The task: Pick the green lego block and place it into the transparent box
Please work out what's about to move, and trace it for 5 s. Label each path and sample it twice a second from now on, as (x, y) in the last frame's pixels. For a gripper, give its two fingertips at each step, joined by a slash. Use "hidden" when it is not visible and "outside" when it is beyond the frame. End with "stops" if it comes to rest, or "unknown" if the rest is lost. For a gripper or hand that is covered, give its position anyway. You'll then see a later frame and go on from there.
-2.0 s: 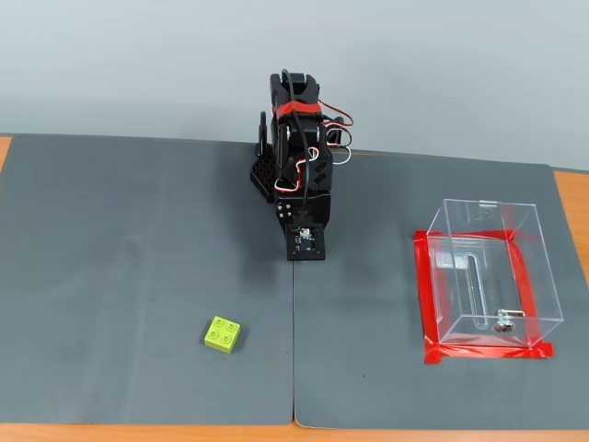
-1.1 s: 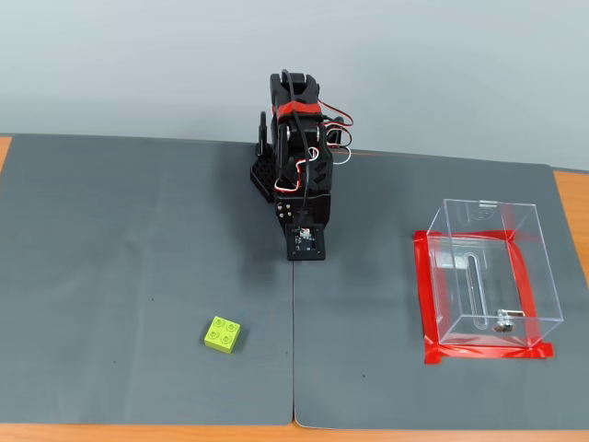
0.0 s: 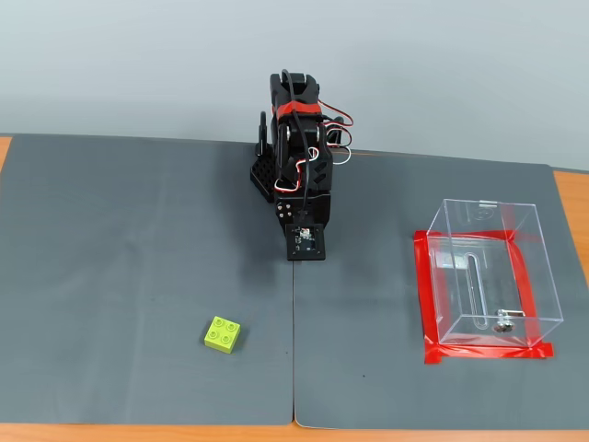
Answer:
gripper: (301, 259)/(301, 259) (301, 259)/(301, 259) (301, 259)/(301, 259) (301, 259)/(301, 259) (301, 259)/(301, 259) (303, 262)/(303, 262) (273, 270)/(273, 270) (228, 299)/(228, 299) (232, 314)/(232, 314) (233, 323)/(233, 323) (238, 328)/(205, 320)

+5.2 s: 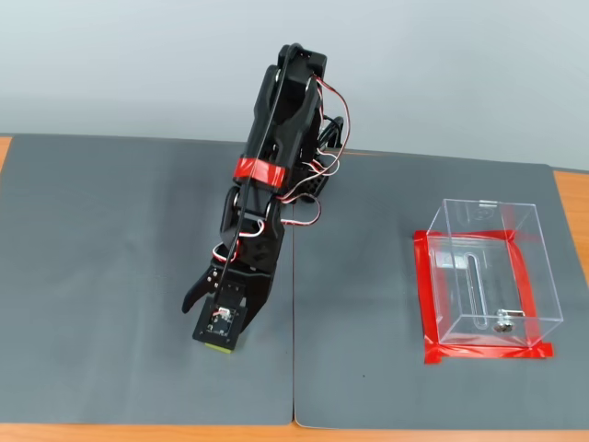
green lego block: (222, 334) hidden (222, 334) (222, 334) (223, 334) (226, 334) (224, 328) (219, 309) (304, 297) (411, 285) (479, 252)
gripper: (236, 332)/(199, 323) (236, 337)/(199, 328) (243, 347)/(206, 340) (246, 344)/(209, 337) (243, 339)/(206, 331) (243, 339)/(226, 335) (238, 340)/(221, 336) (236, 316)/(217, 311) (304, 305)/(284, 305) (415, 284)/(399, 291) (476, 248)/(468, 259)

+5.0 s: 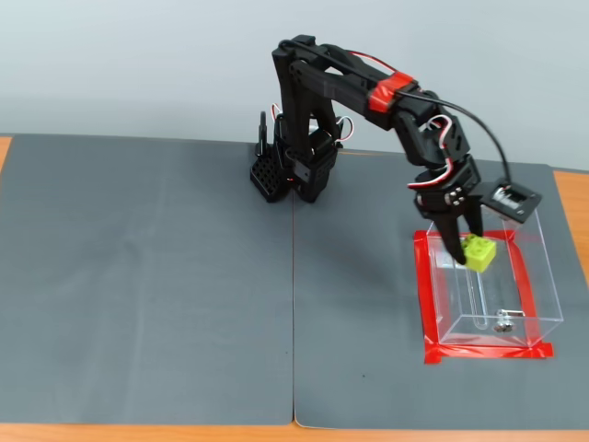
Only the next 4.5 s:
green lego block: (479, 252) (479, 270) (479, 288) (479, 303) stops
gripper: (476, 248)/(468, 259) (492, 230)/(487, 242) (501, 231)/(493, 250) (501, 231)/(493, 249) (460, 232)/(460, 232) (344, 240)/(344, 240) (312, 238)/(312, 238) (305, 263)/(305, 263) (301, 275)/(300, 275) (298, 260)/(298, 260)

